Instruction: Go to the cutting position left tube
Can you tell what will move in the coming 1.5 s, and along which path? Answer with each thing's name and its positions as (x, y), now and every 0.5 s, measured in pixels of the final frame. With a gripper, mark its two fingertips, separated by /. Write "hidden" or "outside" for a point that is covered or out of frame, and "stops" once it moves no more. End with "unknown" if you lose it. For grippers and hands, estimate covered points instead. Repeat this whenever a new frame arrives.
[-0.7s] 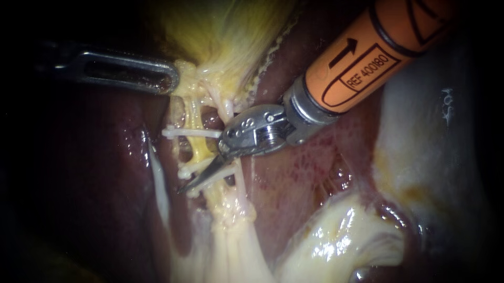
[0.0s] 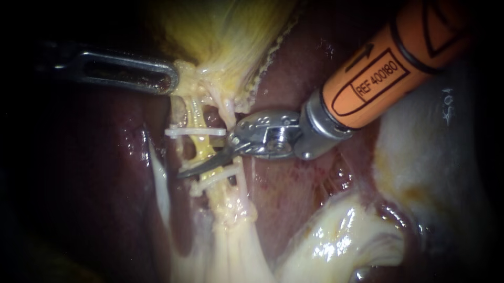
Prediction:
yellowish tube with white clips: (204, 152) (200, 152) (193, 153) (190, 153)
right gripper: (176, 176)/(187, 147) (173, 174)/(174, 144) (161, 172)/(156, 142) (156, 169)/(150, 141)

